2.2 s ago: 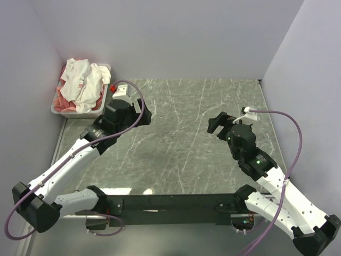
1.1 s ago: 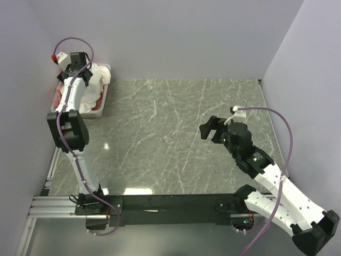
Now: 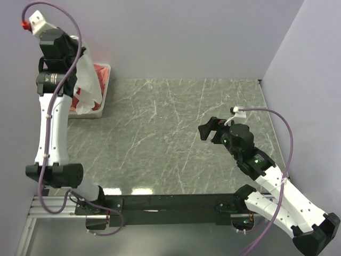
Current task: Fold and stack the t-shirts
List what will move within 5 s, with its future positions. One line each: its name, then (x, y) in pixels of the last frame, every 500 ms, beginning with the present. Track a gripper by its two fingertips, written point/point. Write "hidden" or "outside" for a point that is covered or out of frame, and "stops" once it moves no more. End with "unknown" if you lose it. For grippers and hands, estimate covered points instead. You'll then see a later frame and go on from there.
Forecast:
white t-shirt with red Coca-Cola print: (83, 77) (139, 95) (176, 111) (192, 118) (192, 118) (193, 117) (192, 117) (187, 120) (186, 121) (186, 120) (187, 115)
robot's left gripper: (76, 41)/(76, 41) (135, 44)/(135, 44) (193, 78)/(203, 76) (157, 110)/(164, 107) (166, 155)/(175, 155) (171, 156)/(178, 157) (161, 154)/(161, 154) (141, 143)/(141, 143) (138, 143)/(138, 143) (136, 135)/(136, 135) (120, 108)/(120, 108)
robot's right gripper: (199, 126)/(216, 127) (200, 123)/(217, 124) (204, 124)/(221, 127) (210, 127)/(225, 132) (217, 126)/(230, 133) (223, 121)/(234, 129) (222, 121)/(233, 128) (208, 122)/(220, 127) (203, 133)/(215, 135) (214, 126)/(214, 126) (248, 97)/(248, 97)

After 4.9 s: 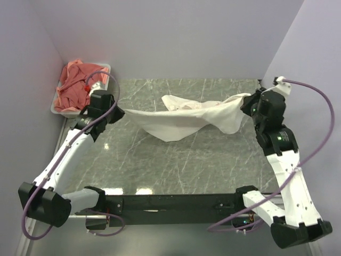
white t-shirt with red Coca-Cola print: (189, 116) (177, 109) (164, 75) (182, 67) (176, 120) stops
robot's left gripper: (123, 112)/(123, 112) (106, 84)/(106, 84) (100, 29)/(100, 29) (91, 51)/(91, 51) (104, 143)/(108, 135) (107, 138)/(111, 132) (110, 135)/(113, 130) (112, 135)/(113, 134) stops
robot's right gripper: (246, 98)/(246, 98) (257, 88)/(257, 88) (245, 42)/(245, 42) (253, 77)/(253, 77) (230, 135)/(237, 146) (209, 138)/(218, 143) (206, 127)/(215, 130) (203, 130)/(212, 132) (202, 131)/(206, 132) (201, 133)/(205, 133) (216, 135)/(216, 135)

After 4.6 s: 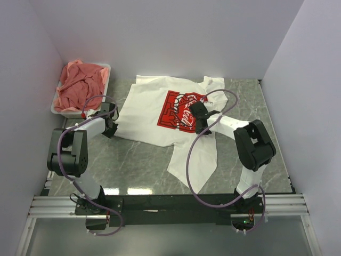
white t-shirt with red Coca-Cola print: (176, 121) (177, 122) (180, 125) (180, 127) (180, 127) (180, 127) (180, 128) (181, 130) (181, 128) (180, 124) (179, 120)
robot's left gripper: (112, 133)/(112, 133) (110, 135)/(110, 135) (107, 140)/(107, 140) (106, 145)/(106, 145) (107, 144)/(107, 144) (108, 144)/(108, 144) (108, 144)/(108, 144) (108, 145)/(108, 145) (106, 141)/(106, 141) (115, 129)/(115, 129) (118, 120)/(118, 120)
robot's right gripper: (202, 133)/(203, 133) (226, 136)/(226, 136) (237, 141)/(237, 141) (227, 138)/(236, 147) (199, 169)/(210, 174) (192, 187)/(205, 189) (199, 189)/(200, 189) (209, 192)/(209, 192) (212, 179)/(212, 179) (213, 152)/(213, 152) (216, 136)/(216, 136)

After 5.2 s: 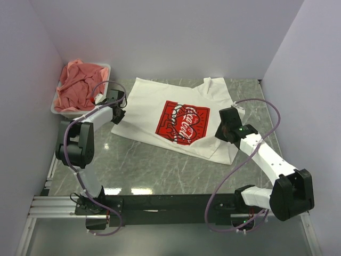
robot's left gripper: (119, 119)/(119, 119) (117, 116)/(117, 116) (119, 112)/(119, 112) (120, 109)/(120, 109) (121, 109)/(121, 109) (120, 109)/(120, 109) (121, 109)/(121, 109) (121, 110)/(124, 106) (116, 108)/(122, 100) (122, 119)/(127, 112) (122, 118)/(127, 112)
robot's right gripper: (220, 135)/(220, 135) (223, 131)/(223, 131) (226, 129)/(226, 129) (227, 127)/(227, 127) (227, 127)/(227, 127) (227, 122)/(227, 122) (227, 121)/(227, 121) (226, 119)/(227, 119) (220, 120)/(228, 125) (210, 132)/(217, 136) (208, 134)/(215, 137)

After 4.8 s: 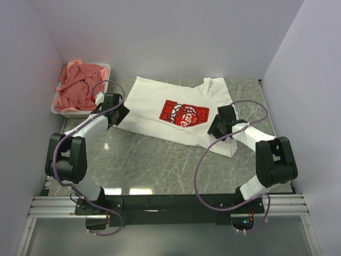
robot's left gripper: (122, 118)/(127, 112) (122, 118)/(127, 112) (122, 119)/(127, 112) (122, 120)/(128, 113) (123, 123)/(129, 117) (123, 124)/(129, 118) (121, 125)/(127, 119) (116, 129)/(121, 122) stops
robot's right gripper: (209, 133)/(215, 137) (209, 135)/(212, 137) (210, 126)/(210, 126) (206, 114)/(206, 114) (207, 113)/(207, 113) (204, 106)/(213, 109) (203, 106)/(210, 109) (197, 105)/(204, 107) (201, 109)/(201, 109) (197, 107)/(197, 107) (194, 107)/(202, 109)

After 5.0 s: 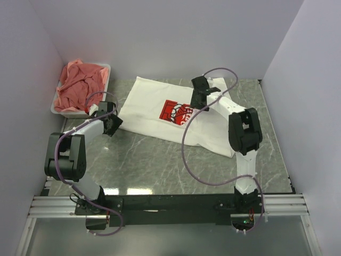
white t-shirt with red Coca-Cola print: (180, 115) (180, 115) (180, 115) (180, 114) (181, 113) (178, 123) (175, 130) stops
robot's left gripper: (115, 131)/(120, 124) (114, 130)/(118, 124) (114, 126)/(117, 121) (115, 125)/(116, 122) (115, 125)/(115, 125) (108, 150)/(108, 150) (100, 160)/(103, 153) (101, 125)/(107, 118) (112, 95)/(117, 91) (117, 97)/(121, 95) (116, 99)/(121, 96)
robot's right gripper: (195, 107)/(203, 109) (210, 133)/(217, 138) (217, 153)/(224, 161) (224, 153)/(229, 161) (236, 146)/(236, 146) (239, 148)/(239, 148) (236, 151)/(242, 161) (222, 118)/(232, 126) (216, 91)/(225, 97) (212, 86)/(221, 91) (212, 87)/(221, 92)

